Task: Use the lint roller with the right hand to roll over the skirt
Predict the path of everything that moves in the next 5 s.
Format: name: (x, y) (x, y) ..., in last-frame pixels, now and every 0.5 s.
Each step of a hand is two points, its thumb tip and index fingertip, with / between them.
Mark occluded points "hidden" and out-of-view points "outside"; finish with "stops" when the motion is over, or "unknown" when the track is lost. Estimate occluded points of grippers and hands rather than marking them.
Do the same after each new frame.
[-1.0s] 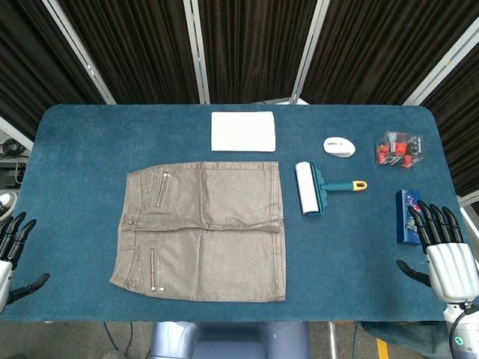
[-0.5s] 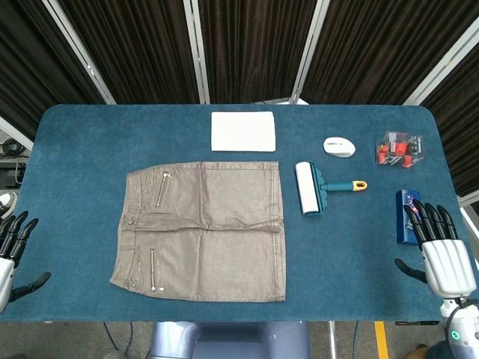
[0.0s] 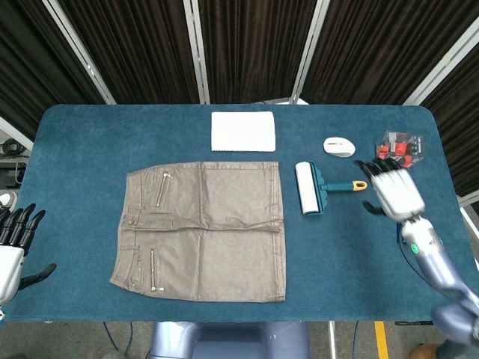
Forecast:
teal lint roller with white roll: (322, 188) (322, 188) (322, 188) (322, 188) (320, 187) (314, 185) (275, 208) (232, 236) (235, 232) (268, 201) (260, 211)
left robot hand: (55, 266)/(44, 212) (51, 260)/(39, 207) (49, 258)/(35, 205) (48, 257)/(34, 203) (48, 257)/(34, 203) (51, 257)/(37, 202) (53, 258)/(40, 203) (49, 257)/(36, 203) (50, 256)/(37, 202) (54, 256)/(43, 203) (56, 257)/(45, 203)
right robot hand: (364, 203)/(356, 162) (340, 190)/(330, 160) (331, 190)/(323, 168) (332, 191)/(325, 173) (331, 191)/(325, 177) (327, 188)/(319, 171) (287, 205)/(275, 191) (251, 222)/(235, 203) (256, 220)/(236, 202) (286, 192)/(271, 174) (283, 204)/(262, 186)

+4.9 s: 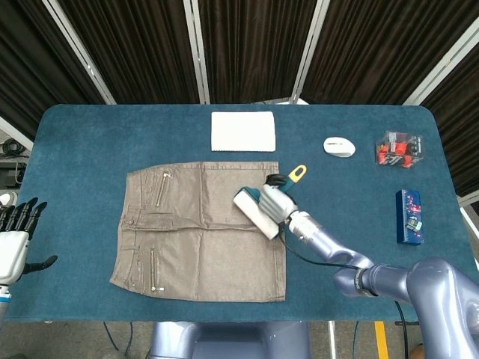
teal lint roller with white roll: (265, 205) (242, 236) (239, 248) (267, 215) (257, 230) (247, 250) (252, 247) (284, 215) (311, 201) (322, 197) (322, 197)
right robot hand: (286, 198)/(267, 179) (270, 228)/(239, 212) (267, 242)/(234, 226) (294, 210)/(266, 191) (285, 225)/(255, 207) (276, 242)/(244, 227) (282, 240)/(251, 223) (313, 210)/(289, 192) (339, 198)/(323, 179) (338, 197)/(324, 176) (342, 216)/(327, 178)

